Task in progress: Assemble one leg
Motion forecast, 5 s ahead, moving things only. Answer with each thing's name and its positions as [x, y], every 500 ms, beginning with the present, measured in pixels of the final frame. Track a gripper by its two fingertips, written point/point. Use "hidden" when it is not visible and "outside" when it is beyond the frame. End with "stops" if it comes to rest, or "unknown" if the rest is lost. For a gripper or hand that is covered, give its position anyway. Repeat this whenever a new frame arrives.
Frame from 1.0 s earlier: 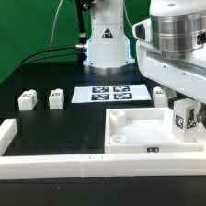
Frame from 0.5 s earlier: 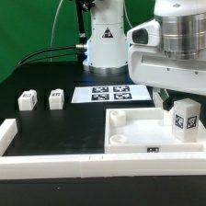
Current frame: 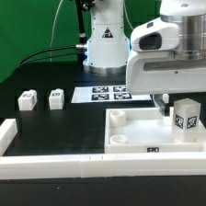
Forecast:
gripper: [171, 115]/outside [171, 119]/[204, 109] [177, 117]/[198, 111] [180, 116]/[195, 112] [178, 115]/[196, 115] [177, 113]/[194, 117] [182, 112]/[192, 119] [186, 112]/[190, 120] [182, 108]/[197, 125] [174, 111]/outside [168, 116]/outside

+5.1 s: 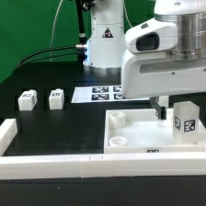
gripper: [167, 117]/outside [167, 120]/[204, 112] [178, 118]/[195, 114] [177, 117]/[196, 115] [176, 115]/[193, 118] [179, 113]/[190, 119] [184, 112]/[187, 120] [180, 109]/[194, 125] [174, 112]/[204, 122] [168, 117]/outside [166, 120]/[204, 114]

